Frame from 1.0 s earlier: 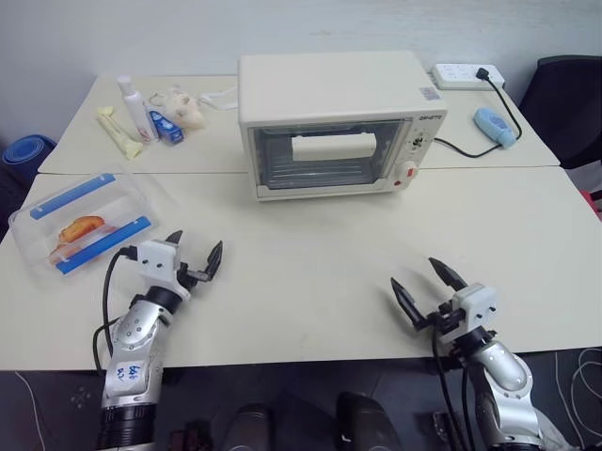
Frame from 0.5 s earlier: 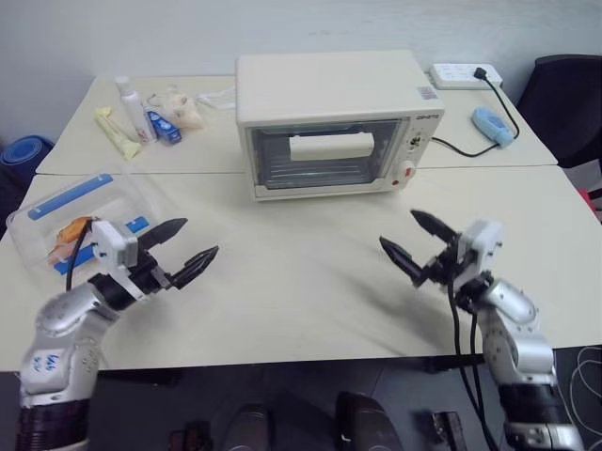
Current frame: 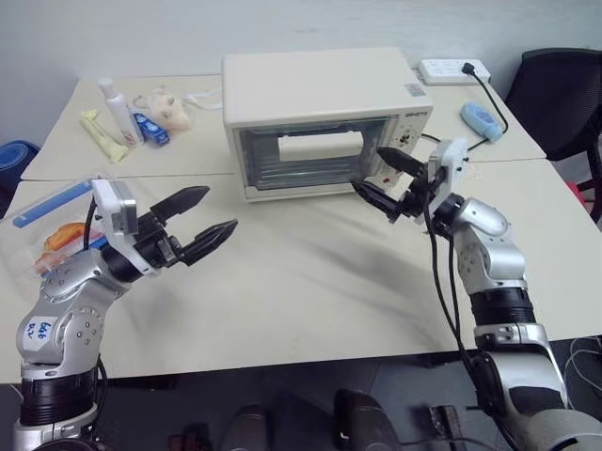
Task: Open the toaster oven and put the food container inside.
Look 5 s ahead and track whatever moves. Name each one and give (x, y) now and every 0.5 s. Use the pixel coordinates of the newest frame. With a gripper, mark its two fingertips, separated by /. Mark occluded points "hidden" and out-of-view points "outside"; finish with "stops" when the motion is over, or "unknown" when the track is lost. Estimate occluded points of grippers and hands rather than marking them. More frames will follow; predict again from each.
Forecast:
glass toaster oven door with white handle: (315, 156) (320, 171) (324, 195) (326, 208) (325, 228) (324, 228) (327, 228) (317, 229) (311, 230) (316, 229) (322, 228)
clear food container with blue clips and chicken wing: (69, 233) (71, 232) (69, 233) (73, 229) (81, 226) (76, 228) (81, 226) (65, 233) (70, 235) (145, 224) (265, 216)
left gripper: (210, 188)/(238, 221) (196, 193)/(225, 220) (204, 164)/(210, 170) (273, 195)/(274, 199) (268, 236)/(269, 239) (130, 239)/(167, 252) outside (9, 238)/(10, 245) (33, 251)/(33, 259) (95, 228)/(88, 250) (211, 211)/(208, 234)
right gripper: (350, 180)/(376, 148) (336, 210)/(360, 172) (339, 247)/(356, 204) (357, 269)/(375, 227) (427, 272)/(458, 237) (361, 251)/(383, 208) (322, 268)/(335, 213) (326, 266)/(342, 212) (335, 265)/(353, 214) (363, 269)/(384, 224) (380, 279)/(406, 240)

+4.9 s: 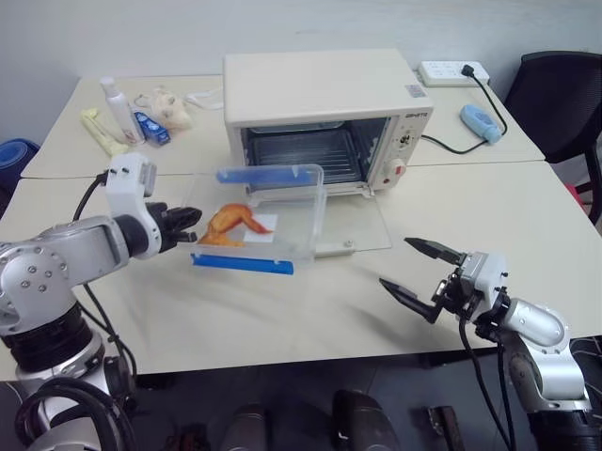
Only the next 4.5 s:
clear food container with blue clips and chicken wing: (256, 217) (303, 212) (318, 218) (318, 218) (318, 209) (318, 174) (310, 157) stops
left gripper: (201, 212)/(197, 237) (248, 204)/(251, 222) (275, 183)/(276, 188) (221, 217)/(227, 226) (256, 233)/(259, 238) (275, 207)/(277, 210) (271, 178)/(272, 181) (248, 193)/(254, 208) (213, 218)/(226, 252) (198, 225)/(214, 265)
right gripper: (379, 278)/(404, 239) (384, 281)/(417, 243) (384, 279)/(419, 243) (360, 318)/(368, 301) (350, 267)/(351, 261) (347, 216)/(348, 213) (342, 181)/(343, 178) (351, 199)/(352, 196) (373, 234)/(374, 231) (383, 238)/(383, 234)

